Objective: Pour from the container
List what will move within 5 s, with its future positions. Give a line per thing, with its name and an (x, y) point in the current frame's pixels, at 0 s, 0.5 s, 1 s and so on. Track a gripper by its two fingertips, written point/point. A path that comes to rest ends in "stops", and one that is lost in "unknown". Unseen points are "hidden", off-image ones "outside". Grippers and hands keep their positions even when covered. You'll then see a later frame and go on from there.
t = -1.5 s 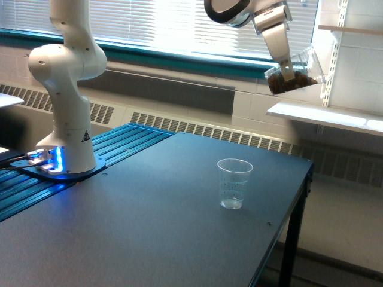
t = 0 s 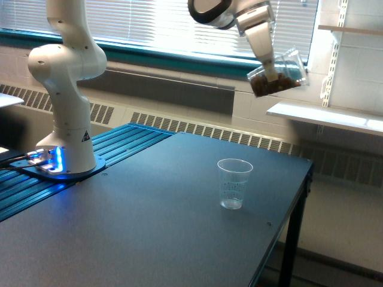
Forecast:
clear plastic cup: (279, 75) (257, 85) (238, 96) (216, 108) (201, 118) (197, 124) (198, 132) (204, 130) (206, 128) (207, 127) (209, 125)
brown pellets: (272, 85) (250, 96) (230, 107) (209, 118) (194, 127) (192, 133) (193, 139) (199, 138) (204, 143) (208, 149) (212, 155)
gripper: (272, 80)/(273, 80) (250, 93)/(250, 93) (234, 101)/(234, 101) (210, 115)/(211, 115) (198, 123)/(198, 123) (195, 127)/(195, 127) (195, 134)/(195, 134) (200, 133)/(200, 133) (203, 131)/(202, 131) (205, 128)/(204, 128) (204, 126)/(204, 127)

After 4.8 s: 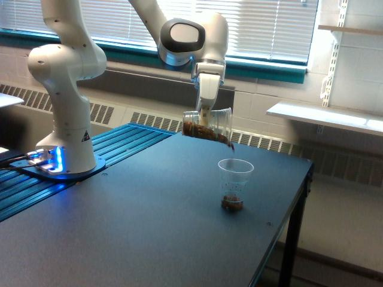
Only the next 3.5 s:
brown pellets: (211, 152) (215, 158) (220, 164) (224, 173) (228, 183) (230, 190) (232, 194) (233, 197)
gripper: (204, 127)/(204, 127) (205, 125)/(205, 126) (209, 124)/(208, 124) stops

